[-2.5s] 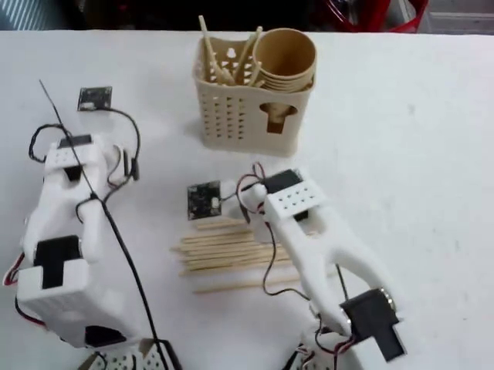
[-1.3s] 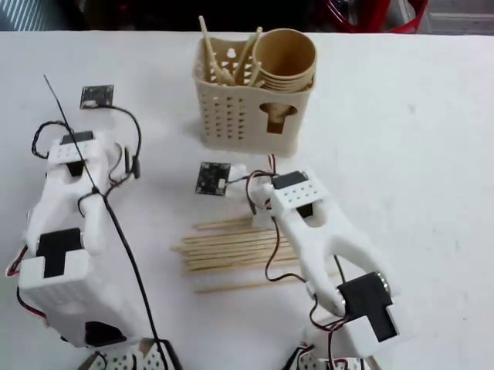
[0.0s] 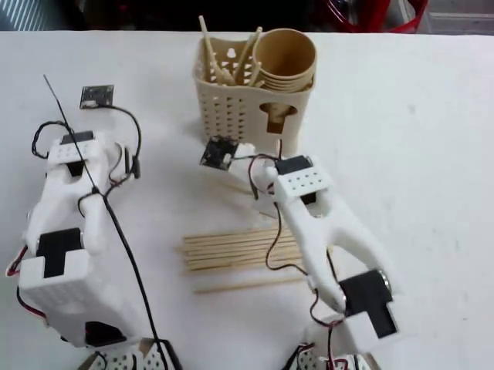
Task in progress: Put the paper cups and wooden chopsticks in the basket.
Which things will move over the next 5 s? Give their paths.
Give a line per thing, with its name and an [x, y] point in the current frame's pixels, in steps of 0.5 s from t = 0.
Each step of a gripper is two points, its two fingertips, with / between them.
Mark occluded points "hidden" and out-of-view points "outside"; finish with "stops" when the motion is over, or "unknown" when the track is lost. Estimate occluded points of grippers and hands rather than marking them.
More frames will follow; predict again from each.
wooden chopstick: [272, 200] [262, 159] [245, 93] [230, 45] [223, 32] hidden [226, 87] stops
wooden chopstick: [269, 200] [266, 198] [266, 198] [266, 198] [266, 198] [266, 198] [266, 198] [266, 198] [268, 199] [273, 190] [284, 189]
left gripper: [100, 145]/[111, 145] [100, 145]/[111, 145] [101, 145]/[112, 145] [104, 145]/[114, 145] [109, 145]/[119, 145] [110, 145]/[120, 145] [110, 145]/[120, 145] [110, 145]/[120, 145] [110, 145]/[121, 145] [110, 145]/[121, 145] [125, 153]/[135, 156]
right gripper: [259, 199]/[261, 193] [264, 165]/[269, 160] [245, 99]/[250, 96] [229, 51]/[235, 48] [220, 37]/[228, 33] [216, 63]/[232, 51] [217, 125]/[227, 108] [230, 188]/[234, 170] [242, 195]/[245, 187] [255, 185]/[258, 179] [273, 185]/[276, 180]

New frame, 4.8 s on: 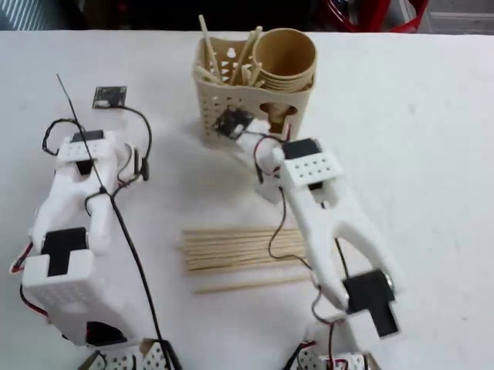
wooden chopstick: [276, 183] [297, 199] [317, 215] [334, 227] [337, 225] [349, 217] stops
wooden chopstick: [256, 260] [255, 257] [255, 255] [255, 253] [256, 252] [252, 242] [242, 212] [222, 147] [193, 71] [206, 51] [220, 49]
wooden chopstick: [255, 257] [253, 247] [251, 238] [249, 231] [251, 234] stops
wooden chopstick: [255, 253] [253, 243] [251, 234] [250, 227] [250, 229] [251, 231] [250, 226] stops
wooden chopstick: [250, 232] [248, 225] [247, 217] [246, 211] [247, 211] [247, 211] [241, 198] [237, 180] stops
wooden chopstick: [251, 238] [250, 230] [249, 222] [249, 216] [249, 216] [251, 216] [250, 208] stops
wooden chopstick: [244, 244] [244, 235] [245, 226] [245, 219] [246, 220] [247, 221] [245, 213] [244, 204] stops
wooden chopstick: [252, 245] [251, 236] [249, 227] [249, 221] [249, 222] [251, 222] [249, 214] stops
wooden chopstick: [255, 249] [253, 240] [251, 231] [250, 224] [251, 226] [252, 227] [252, 220] stops
left gripper: [110, 145]/[121, 145] [147, 165]/[156, 173] [184, 186]/[191, 201] [214, 199]/[219, 221] [218, 198]/[225, 220] [233, 229]/[236, 247] [225, 214]/[227, 220] [198, 161]/[202, 166] [187, 73]/[193, 76] [203, 52]/[209, 55] [216, 50]/[224, 53]
right gripper: [263, 177]/[266, 172] [287, 196]/[291, 192] [312, 215]/[316, 212] [331, 230]/[337, 227] [335, 229]/[340, 226] [347, 225]/[353, 223] [347, 225]/[353, 223] [347, 225]/[353, 223] [347, 223]/[353, 221] [346, 221]/[352, 218] [345, 219]/[351, 217]

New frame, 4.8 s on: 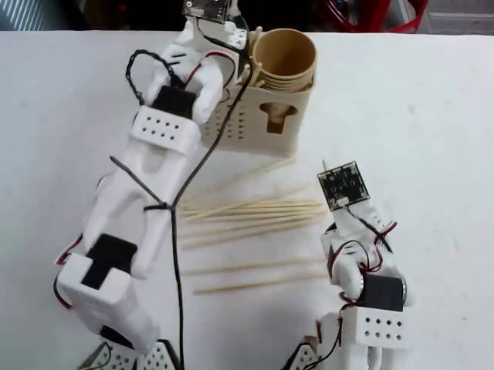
wooden chopstick: [220, 48] [219, 52] [218, 54] hidden hidden hidden hidden hidden hidden hidden [237, 69]
left gripper: [217, 50]/[223, 52] [214, 50]/[225, 53] [212, 47]/[227, 51] [214, 41]/[230, 45] [216, 35]/[233, 39] [214, 30]/[231, 34] [211, 26]/[228, 30] [208, 22]/[226, 26] [208, 27]/[226, 32] [208, 33]/[226, 37] [208, 39]/[226, 42]

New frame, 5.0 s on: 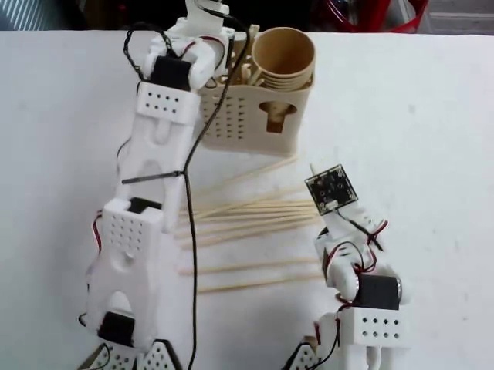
wooden chopstick: [340, 222] [340, 222] [354, 193] [305, 118] [259, 77] [233, 66] stops
left gripper: [208, 39]/[226, 42] [208, 25]/[225, 29] [90, 27]/[110, 25] [80, 96]/[97, 96] [78, 126]/[95, 128] [79, 126]/[96, 130] [76, 121]/[93, 124] [73, 115]/[90, 118] [59, 140]/[76, 146] [41, 168]/[57, 176] [27, 189]/[43, 198]
right gripper: [337, 221]/[343, 218] [337, 221]/[343, 218] [350, 190]/[357, 189] [300, 114]/[306, 111] [254, 76]/[261, 72] [226, 75]/[235, 69] [220, 93]/[232, 83] [215, 110]/[230, 97] [232, 191]/[237, 175] [241, 237]/[240, 219] [239, 236]/[238, 219]

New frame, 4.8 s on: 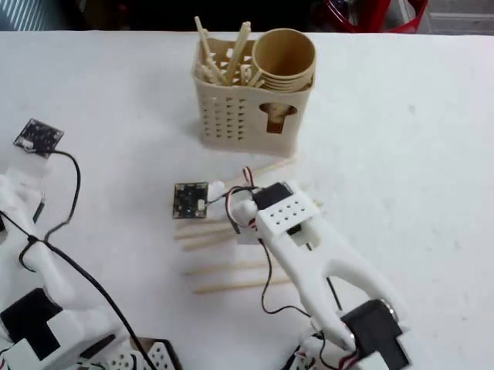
wooden chopstick: [252, 233] [253, 232] [254, 226] [255, 210] hidden hidden hidden [202, 110] [200, 111] stops
wooden chopstick: [249, 225] [249, 225] [250, 221] [250, 207] hidden hidden hidden [237, 66] stops
left gripper: [26, 187]/[42, 196] [28, 190]/[43, 199] [28, 190]/[43, 199] [28, 191]/[44, 200] [30, 194]/[46, 203] [32, 197]/[47, 206] [32, 198]/[48, 207] [60, 169]/[75, 178] [109, 141]/[124, 152] [146, 127]/[161, 138] [154, 129]/[166, 139]
right gripper: [238, 233]/[237, 215] [239, 236]/[239, 222] [239, 228]/[239, 221] [236, 198]/[238, 192] [229, 135]/[233, 129] [222, 72]/[228, 67] [217, 61]/[232, 50] [249, 94]/[265, 82] [295, 172]/[310, 161] [322, 230]/[337, 221] [321, 239]/[336, 230]

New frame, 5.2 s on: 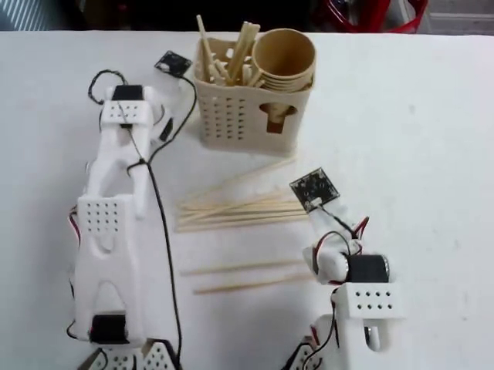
wooden chopstick: [196, 114] [151, 133] [139, 173] [134, 190] [134, 190] [127, 184] [108, 171] [94, 148] [100, 96] hidden hidden
left gripper: [156, 129]/[167, 138] [133, 137]/[142, 143] [108, 186]/[119, 195] [94, 194]/[108, 207] [112, 175]/[127, 188] [128, 160]/[140, 172] [113, 152]/[121, 159] [104, 130]/[109, 134] [132, 61]/[138, 64] [218, 25]/[225, 28] [231, 31]/[237, 34]

